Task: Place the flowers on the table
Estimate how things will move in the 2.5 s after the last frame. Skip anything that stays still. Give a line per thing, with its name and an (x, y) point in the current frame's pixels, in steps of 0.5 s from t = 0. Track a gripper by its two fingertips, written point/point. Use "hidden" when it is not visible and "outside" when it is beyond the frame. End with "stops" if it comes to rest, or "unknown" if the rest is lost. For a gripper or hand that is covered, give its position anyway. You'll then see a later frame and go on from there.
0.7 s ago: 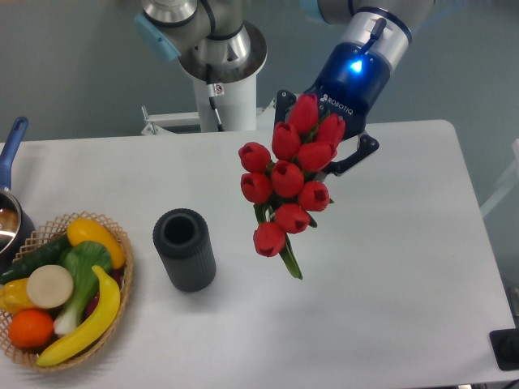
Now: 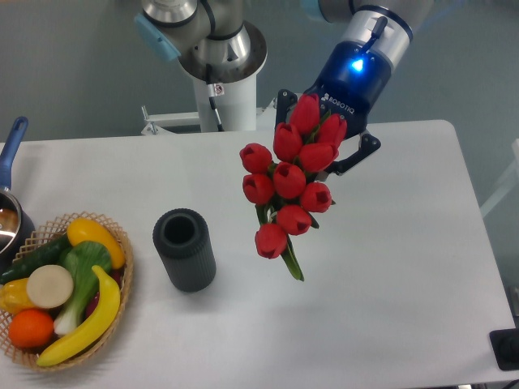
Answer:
red tulip bouquet: (290, 180) (308, 192) (307, 218) (292, 257) (278, 292) (278, 292)
gripper: (304, 195)/(277, 180) (318, 197)/(290, 184) (338, 211)/(309, 202) (336, 227)/(310, 221) (333, 233)/(309, 227) (351, 240)/(297, 225)

